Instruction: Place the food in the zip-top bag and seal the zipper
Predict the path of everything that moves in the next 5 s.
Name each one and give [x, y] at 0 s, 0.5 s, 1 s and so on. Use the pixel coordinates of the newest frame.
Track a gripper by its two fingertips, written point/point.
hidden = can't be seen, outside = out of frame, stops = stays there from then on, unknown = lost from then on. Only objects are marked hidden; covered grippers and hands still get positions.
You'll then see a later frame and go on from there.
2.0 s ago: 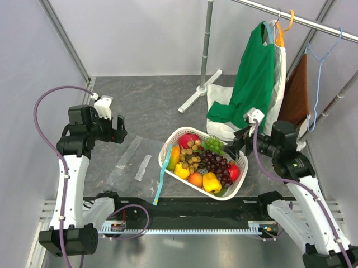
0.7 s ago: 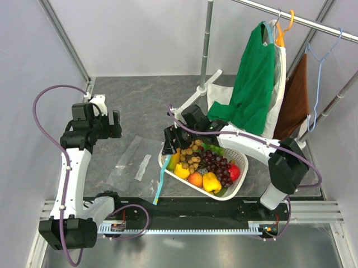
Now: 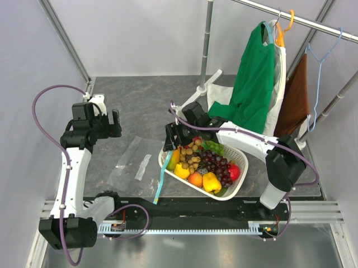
clear zip-top bag: [139, 169] [139, 169] [134, 152] [131, 144] [131, 143] [132, 143] [132, 143] [132, 142] [133, 140] stops
left gripper: [120, 130]/[116, 111] [120, 130]/[116, 110] [128, 131]/[122, 114] [139, 138]/[132, 123] [142, 143]/[137, 129] [140, 143]/[136, 130] [140, 143]/[137, 130] [139, 141]/[137, 129] [136, 138]/[135, 127] [138, 144]/[140, 133] [134, 142]/[134, 137]
right gripper: [164, 146]/[164, 151] [166, 145]/[167, 149] [156, 132]/[157, 134] [150, 124]/[151, 125] [150, 122]/[151, 124] [152, 122]/[152, 124] [152, 122]/[152, 124] [152, 123]/[152, 125] [152, 124]/[153, 126] [151, 125]/[152, 127] [144, 116]/[153, 122]

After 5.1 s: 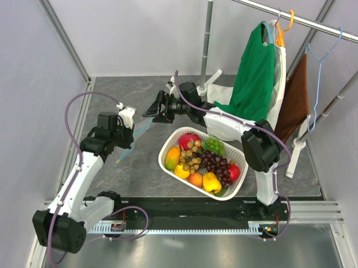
dark red grape bunch: [217, 166] [217, 166] [217, 166] [217, 166] [217, 166] [217, 166] [217, 166] [217, 166] [217, 166] [213, 158] [193, 133]
left gripper: [133, 141]/[134, 138] [136, 140]/[136, 137] [139, 138]/[139, 136] [142, 136]/[141, 135] [134, 138]/[133, 137] [126, 141]/[125, 139] [130, 140]/[130, 138] [136, 137]/[135, 136] [138, 137]/[137, 135] [139, 137]/[138, 135] [141, 138]/[140, 136]
right gripper: [143, 115]/[153, 121] [146, 121]/[153, 126] [149, 127]/[153, 130] [153, 133]/[153, 134] [155, 133]/[160, 135] [158, 132]/[168, 135] [178, 142]/[192, 146] [199, 158]/[216, 165] [208, 161]/[219, 167] [209, 149]/[214, 152] [193, 126]/[196, 129]

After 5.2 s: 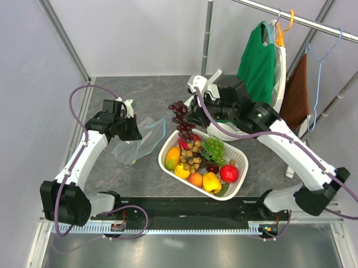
clear zip-top bag: [140, 141] [140, 142] [144, 148] [140, 147] [140, 145] [140, 144] [137, 140] [133, 136] [138, 134] stops
dark red grape bunch: [182, 121] [154, 120] [150, 129] [151, 139] [149, 142] [148, 141] [143, 138] [137, 135] [140, 134] stops
left gripper: [142, 138]/[142, 137] [144, 137]/[144, 136] [145, 135]/[145, 133] [143, 133]/[143, 131] [139, 132]/[139, 130] [137, 130]/[136, 128] [128, 132]/[128, 130] [119, 136]/[119, 134] [126, 135]/[126, 133] stops
right gripper: [184, 117]/[187, 120] [156, 118]/[158, 120] [152, 129]/[154, 132] [153, 138]/[159, 143] [156, 135]/[165, 141] [164, 135]/[169, 140] [157, 132]/[159, 134] [148, 123]/[149, 125] [169, 128]/[177, 133] [194, 143]/[205, 151] [196, 156]/[205, 163]

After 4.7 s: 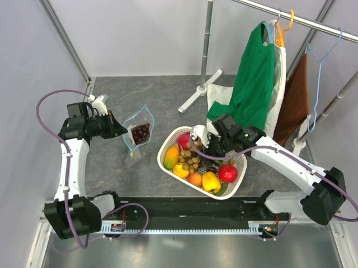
clear zip-top bag: [138, 133] [138, 133] [138, 133] [138, 133] [138, 133] [138, 135] [137, 140] [138, 140] [140, 137] [141, 134] [141, 134]
tan longan bunch: [191, 156] [191, 156] [188, 153] [165, 125] [144, 122] [140, 131] [139, 137] [138, 138] [142, 136] [144, 133] [144, 133]
right gripper: [199, 151]/[210, 160] [194, 160]/[202, 166] [195, 153]/[199, 157] [177, 129]/[180, 132] [156, 126]/[158, 128] [150, 134]/[152, 137] [148, 137]/[151, 139] [144, 133]/[152, 135] [153, 122]/[161, 123] [164, 124]/[168, 127] [152, 133]/[155, 136]

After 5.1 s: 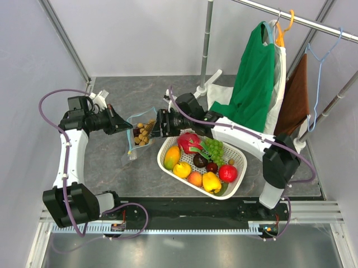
clear zip-top bag: [141, 134] [141, 135] [129, 131] [140, 142] stops
dark red grape bunch: [139, 135] [139, 135] hidden hidden [140, 137] [141, 141] stops
tan longan bunch: [144, 133] [143, 133] [132, 126] [145, 144] [140, 139] [139, 142] stops
yellow pear: [182, 170] [182, 170] [182, 170] [182, 170] [182, 170] [182, 170] [182, 170] [182, 170] [183, 170] [181, 167] [151, 121]
left gripper: [133, 127]/[132, 126] [133, 127]/[132, 126] [119, 121]/[118, 119] [131, 131]/[130, 129] [130, 124]/[129, 122] [131, 128]/[130, 126] stops
right gripper: [150, 133]/[154, 137] [152, 134]/[153, 136] [143, 127]/[144, 129] [150, 130]/[155, 133] [168, 122]/[180, 125] [188, 142]/[203, 148] [181, 161]/[191, 170] [181, 165]/[190, 176] [181, 164]/[189, 178] [180, 160]/[186, 174] [152, 115]/[155, 132]

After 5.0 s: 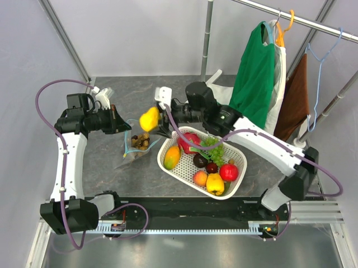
yellow pear: [149, 119] [139, 130] [146, 138] stops
orange-green mango: [172, 157] [172, 157] [172, 157] [172, 157] [172, 157] [172, 158] [174, 159] hidden [172, 149] [145, 123] [140, 130]
right gripper: [151, 113]/[154, 131] [140, 123]/[143, 141] [152, 130]/[156, 144] [175, 145]/[183, 159] [167, 144]/[184, 170] [167, 151]/[186, 172] [168, 156]/[187, 172] [167, 155]/[186, 171] [167, 136]/[183, 159] [148, 116]/[156, 132] [142, 123]/[152, 139]

